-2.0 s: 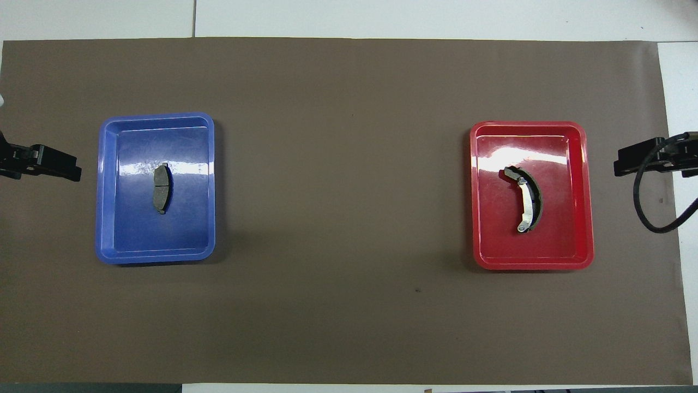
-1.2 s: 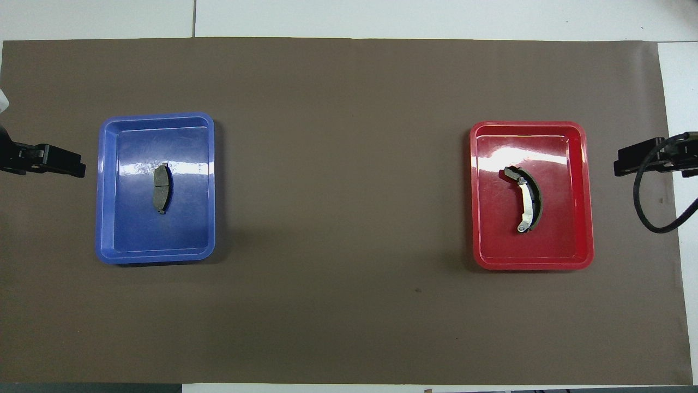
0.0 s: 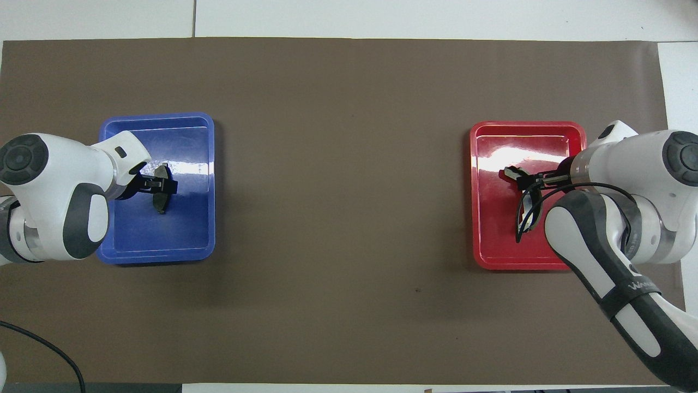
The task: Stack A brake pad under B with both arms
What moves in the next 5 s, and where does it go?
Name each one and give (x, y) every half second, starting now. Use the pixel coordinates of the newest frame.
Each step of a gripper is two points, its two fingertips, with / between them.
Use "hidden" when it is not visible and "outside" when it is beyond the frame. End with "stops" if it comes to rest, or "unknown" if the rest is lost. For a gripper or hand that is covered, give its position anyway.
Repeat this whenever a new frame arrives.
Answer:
small dark brake pad: (161, 189) (161, 189) (156, 179) (217, 169) (298, 178) hidden hidden (337, 182) (337, 182) hidden hidden
curved brake shoe with silver rib: (526, 199) (526, 199) (526, 199) (526, 199) (529, 193) (536, 189) (512, 187) (472, 187) (409, 183) (359, 184) (342, 185)
robot's left gripper: (167, 184)/(130, 181) (168, 185)/(143, 183) (161, 180)/(145, 179) (216, 156)/(199, 156) (304, 174)/(287, 174) (346, 178)/(330, 178) (348, 176)/(321, 179) (320, 156)/(280, 161) (186, 157)/(139, 158) (80, 172)/(28, 171) (50, 177)/outside
robot's right gripper: (561, 178)/(522, 183) (552, 184)/(515, 189) (547, 189)/(511, 194) (541, 192)/(514, 196) (539, 187)/(522, 189) (550, 182)/(532, 183) (525, 183)/(506, 185) (490, 179)/(472, 182) (426, 169)/(408, 171) (366, 175)/(349, 178) (354, 178)/(338, 181)

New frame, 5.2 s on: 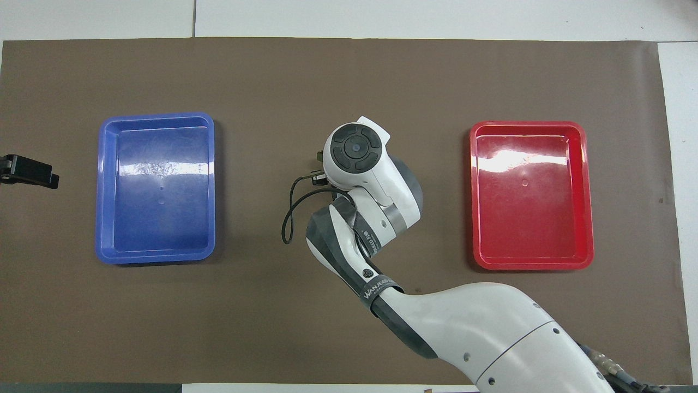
robot's right gripper: (352, 175)/(335, 178) (354, 171)/(337, 174) (353, 173)/(337, 176) (356, 173)/(334, 177) (380, 149)/(341, 155) (511, 119)/(462, 113) (598, 144)/(545, 136) (682, 178)/(621, 169) outside/(634, 163) (689, 163)/(622, 163) (683, 170)/(617, 170)

